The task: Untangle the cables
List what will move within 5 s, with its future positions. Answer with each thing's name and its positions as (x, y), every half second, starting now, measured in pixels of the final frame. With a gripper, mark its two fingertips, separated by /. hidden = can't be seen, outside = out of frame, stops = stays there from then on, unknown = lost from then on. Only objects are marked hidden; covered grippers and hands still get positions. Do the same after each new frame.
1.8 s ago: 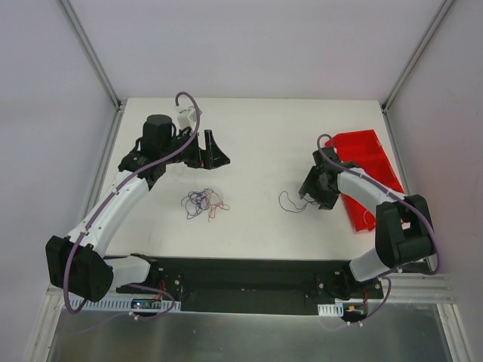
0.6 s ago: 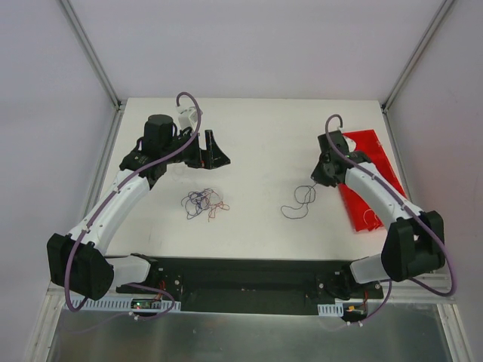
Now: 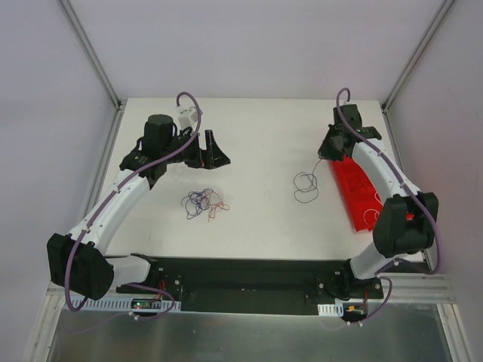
short dark purple cable: (307, 185) (306, 187) (305, 189) (305, 189) (329, 157) (350, 141) (354, 146) (355, 152) stops
robot's left gripper: (214, 157)/(230, 160) (215, 158)/(231, 160) (216, 159)/(231, 161) (216, 159)/(231, 161) (215, 159)/(231, 161) (217, 162)/(232, 162) (218, 163)/(233, 163) (218, 163)/(233, 163) (210, 159)/(227, 158) (189, 186)/(207, 178) (197, 204)/(211, 196)
robot's right gripper: (321, 156)/(322, 156) (302, 175)/(322, 181) (304, 184)/(318, 188) (315, 185)/(315, 185) (336, 148)/(336, 148) (375, 125)/(375, 125) (356, 148)/(356, 148) (360, 154)/(360, 154) (357, 143)/(367, 152) (249, 170)/(265, 168) (220, 209)/(229, 204)

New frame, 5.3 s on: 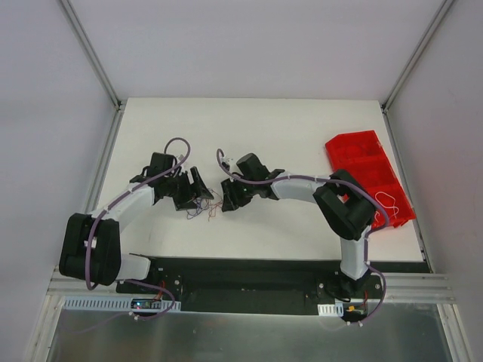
red cable: (215, 205) (219, 204) (273, 142) (293, 130) (271, 152) (280, 150) (289, 147) (356, 168) (364, 177) stops
thin white cable: (209, 200) (211, 200) (252, 172) (310, 169) (262, 178) (269, 194) (275, 210) (277, 214) stops
thin white cable: (205, 201) (205, 199) (224, 194) (216, 215) (211, 214) stops
robot's left gripper: (200, 205)/(213, 197) (199, 203)/(213, 191) (198, 202)/(210, 187) (190, 199)/(205, 186) (226, 171)/(238, 176) (255, 181)/(263, 188) (243, 180)/(258, 186) (232, 156)/(250, 165) (225, 166)/(243, 175) stops
robot's right gripper: (223, 209)/(228, 206) (231, 206)/(231, 206) (293, 131)/(293, 131) (306, 125)/(306, 125) (290, 144)/(290, 144) (284, 148)/(284, 148) (294, 143)/(294, 143) (358, 147)/(358, 147) (377, 151)/(377, 151) (377, 177)/(377, 177) (374, 173)/(374, 173)

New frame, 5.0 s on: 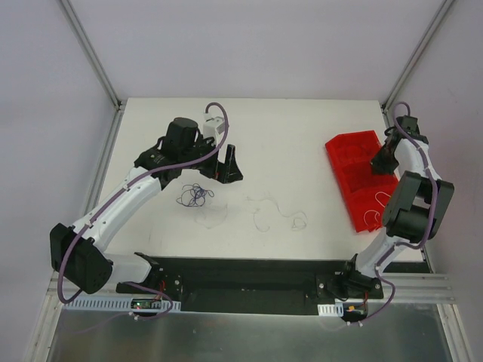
thin white cable: (277, 214) (277, 214) (277, 214) (277, 214) (276, 213) (320, 199) (365, 183) (380, 173) (387, 156) (391, 145) (393, 133)
robot's left gripper: (225, 167)/(243, 176) (226, 169)/(243, 177) (227, 170)/(244, 178) (229, 175)/(246, 181) stops
robot's right gripper: (374, 173)/(374, 173) (369, 167)/(381, 174) (326, 176)/(346, 181) (295, 218)/(312, 223) (303, 224)/(303, 224) (336, 180)/(336, 180) (412, 162)/(412, 162) (441, 148)/(441, 148) (441, 118)/(441, 118) (452, 96)/(452, 96) (462, 74)/(462, 74)

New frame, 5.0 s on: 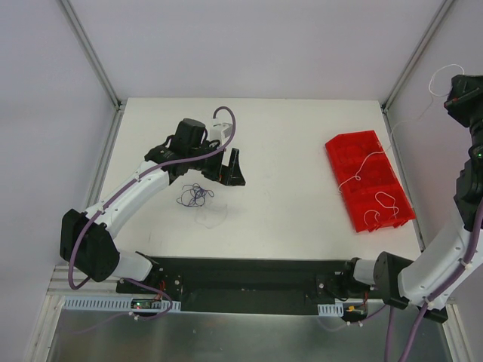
thin white cable: (396, 132) (340, 153) (291, 183) (274, 202) (264, 215) (257, 225) (263, 229) (318, 215) (373, 201) (380, 206) (380, 210)
robot's left gripper: (229, 175)/(246, 182) (229, 175)/(246, 182) (229, 175)/(246, 182) (229, 175)/(245, 182) (228, 174)/(245, 181) (226, 172)/(243, 179) (220, 196)/(237, 199) (230, 168)/(246, 173) (227, 177)/(243, 184) stops
robot's right gripper: (462, 75)/(462, 75) (369, 107)/(369, 107) (310, 160)/(310, 160) (284, 180)/(284, 180) (269, 191)/(273, 190) (258, 208)/(277, 203) (271, 207)/(271, 207) (330, 164)/(330, 164) (412, 148)/(412, 148) (419, 164)/(419, 164) (415, 169)/(415, 169)

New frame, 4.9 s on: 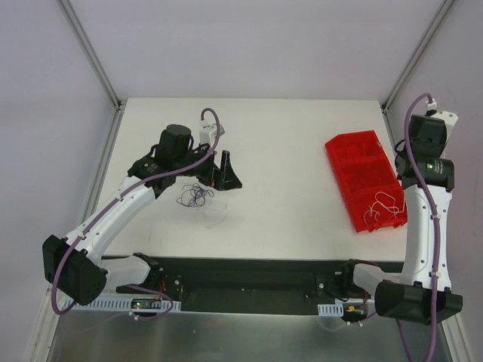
thin white cable: (382, 210) (374, 210) (374, 213) (370, 213) (370, 212) (368, 213) (370, 212) (377, 209) (371, 207) (366, 206) (365, 206)
robot's left gripper: (228, 177)/(242, 184) (228, 177)/(242, 184) (228, 177)/(242, 185) (227, 177)/(242, 184) (227, 177)/(242, 184) (226, 175)/(240, 182) (226, 176)/(240, 182) (226, 176)/(241, 183) (215, 170)/(232, 175) (192, 166)/(213, 165) (206, 160)/(224, 158)
robot's right gripper: (422, 165)/(422, 165) (383, 200)/(383, 200) (375, 206)/(375, 206) (375, 198)/(382, 206) (367, 188)/(383, 201) (346, 210)/(358, 214) (359, 213)/(359, 213) (375, 205)/(375, 205) (373, 193)/(385, 202) (307, 177)/(326, 179) (332, 195)/(343, 199)

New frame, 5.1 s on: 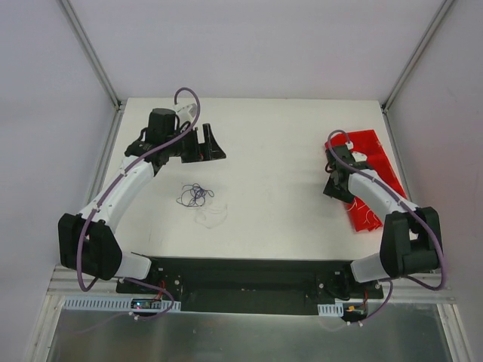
tangled purple cable: (195, 195) (195, 195) (195, 195) (195, 195) (195, 195) (195, 195) (195, 195) (195, 195) (197, 195) (229, 190) (325, 198)
thin white cable: (365, 206) (365, 206) (375, 210) stops
thin white cable: (211, 214) (211, 214) (211, 214) (211, 214) (211, 214) (211, 214) (211, 214) (211, 214) (214, 212) (253, 193) (334, 179)
robot's left gripper: (209, 157)/(226, 155) (209, 164)/(226, 162) (210, 163)/(226, 163) (211, 163)/(226, 163) (211, 163)/(227, 163) (211, 163)/(227, 163) (204, 167)/(221, 164) (185, 201)/(201, 190) (190, 203)/(203, 191) (195, 197)/(196, 197) (211, 189)/(225, 182)
robot's right gripper: (333, 196)/(344, 200) (343, 199)/(343, 199) (379, 202)/(379, 202) (371, 206)/(374, 209) (376, 199)/(386, 209) (372, 179)/(393, 192) (295, 175)/(315, 177) (220, 210)/(233, 199) (210, 212)/(216, 203) (266, 182)/(266, 182) (332, 153)/(332, 153)

